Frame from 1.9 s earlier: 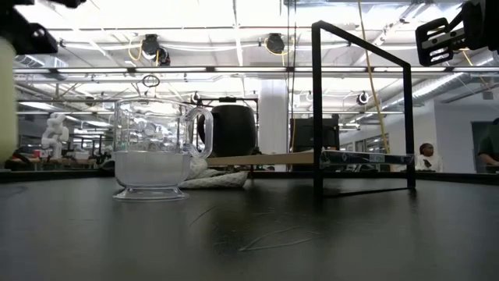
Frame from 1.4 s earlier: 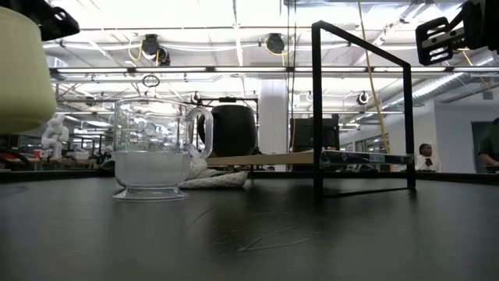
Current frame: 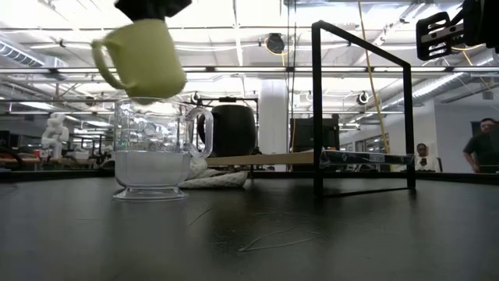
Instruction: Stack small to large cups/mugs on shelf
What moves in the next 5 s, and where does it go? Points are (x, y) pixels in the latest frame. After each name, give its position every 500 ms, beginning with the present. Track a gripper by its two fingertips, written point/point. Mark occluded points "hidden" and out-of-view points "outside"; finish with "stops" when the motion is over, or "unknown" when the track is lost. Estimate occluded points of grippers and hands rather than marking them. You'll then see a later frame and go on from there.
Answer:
yellow mug: (143, 61) (199, 76) (228, 87) (238, 94) (247, 102) (250, 110) (248, 118) (246, 126) (250, 126) (253, 126) (256, 127)
left gripper: (158, 56)/(163, 56) (210, 70)/(214, 69) (236, 80)/(240, 79) (246, 88)/(250, 87) (256, 97)/(260, 96) (259, 105)/(263, 104) (258, 113)/(262, 113) (257, 122)/(260, 122) (260, 123)/(265, 123) (259, 125)/(272, 123) (278, 85)/(289, 81)
right gripper: (418, 42)/(465, 30) (418, 40)/(465, 29) (417, 37)/(464, 25) (417, 33)/(463, 19) (416, 30)/(462, 13) (416, 29)/(462, 12) (416, 30)/(462, 14) (416, 30)/(462, 16) (416, 34)/(462, 18) stops

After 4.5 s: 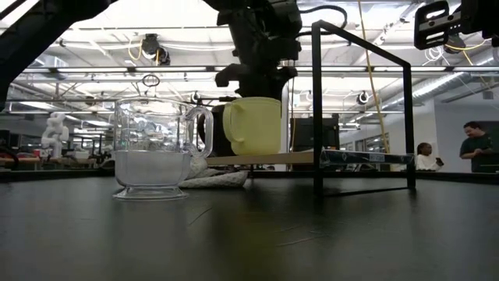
left gripper: (259, 125)/(272, 123) (278, 85)/(289, 81) (262, 45)/(274, 45) outside outside (121, 52)/(137, 23) (105, 79)/(123, 52) (96, 94)/(114, 68) (91, 100)/(110, 77) (86, 107)/(106, 86) (85, 109)/(103, 89)
right gripper: (416, 34)/(462, 19) (416, 36)/(462, 21) (416, 36)/(462, 21) (416, 35)/(462, 20) (416, 34)/(461, 18) (415, 32)/(461, 18) (415, 32)/(460, 17) (414, 33)/(458, 19) (413, 37)/(455, 22) (411, 40)/(453, 25) (393, 25)/(428, 13)

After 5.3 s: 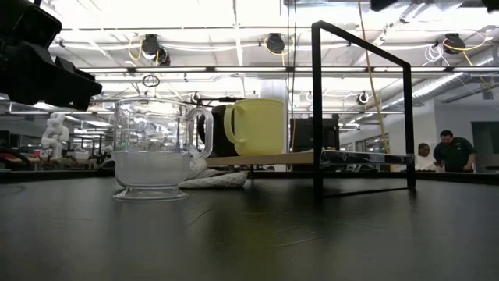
left gripper: (85, 109)/(102, 89) (86, 106)/(102, 88) (86, 106)/(102, 88) (86, 107)/(102, 90) (86, 109)/(101, 98) (86, 110)/(100, 98) (86, 111)/(100, 100) (85, 112)/(99, 102) (84, 114)/(98, 104) stops
right gripper: (374, 8)/(405, 0) outside outside (253, 15)/(260, 0) (222, 38)/(219, 5) (213, 42)/(188, 36) (184, 30)/(169, 70) (182, 31)/(159, 70) (182, 60)/(164, 96) (171, 86)/(169, 98) (233, 8)/(236, 12)

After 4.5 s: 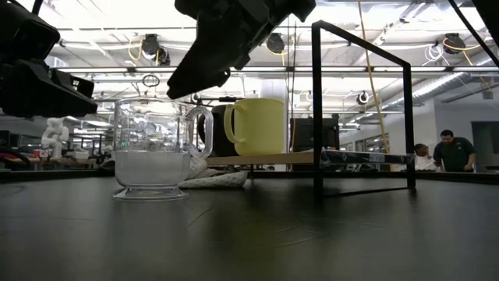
left gripper: (83, 116)/(97, 107) (83, 116)/(97, 107) (85, 109)/(101, 89) (85, 108)/(100, 81) (86, 105)/(97, 76) (87, 103)/(95, 73) (87, 103)/(95, 73) (93, 92)/(107, 62) (107, 71)/(133, 52) (129, 71)/(153, 60) (152, 91)/(159, 82)
right gripper: (171, 86)/(169, 98) (233, 8)/(236, 12) outside outside outside (408, 27)/(445, 10) (414, 44)/(447, 27) (414, 48)/(448, 32) stops

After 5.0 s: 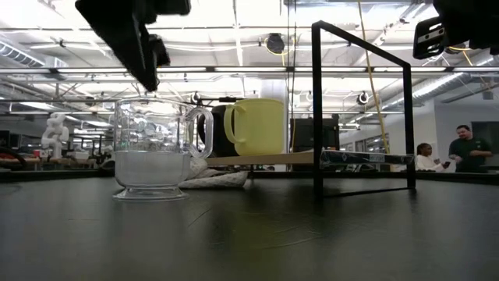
clear footed mug: (157, 148) (157, 148) (157, 148) (153, 146) (143, 131) (171, 123) (210, 137) (252, 142) (244, 141) stops
left gripper: (152, 91)/(159, 82) (157, 109)/(165, 82) (162, 125)/(173, 89) (163, 141)/(175, 107) (161, 131)/(166, 126) (186, 120)/(190, 116) (222, 133)/(227, 128) (257, 131)/(261, 127) (256, 136)/(261, 130) (257, 133)/(263, 126) outside

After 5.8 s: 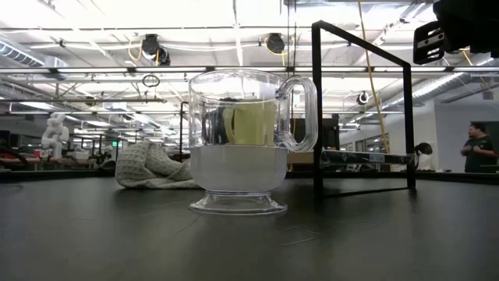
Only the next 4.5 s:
left gripper: outside outside outside (68, 5)/(110, 16) (50, 23)/(95, 38) (36, 44)/(83, 52) (34, 61)/(78, 66) (35, 73)/(77, 76) (37, 70)/(77, 72) (37, 69)/(77, 71)
right gripper: (414, 55)/(448, 40) (414, 55)/(448, 40) (414, 55)/(448, 40) (414, 55)/(448, 40) (414, 55)/(448, 40) (414, 55)/(448, 40) (414, 55)/(448, 40) (414, 47)/(450, 30) (408, 27)/(448, 9) (386, 8)/(425, 0)

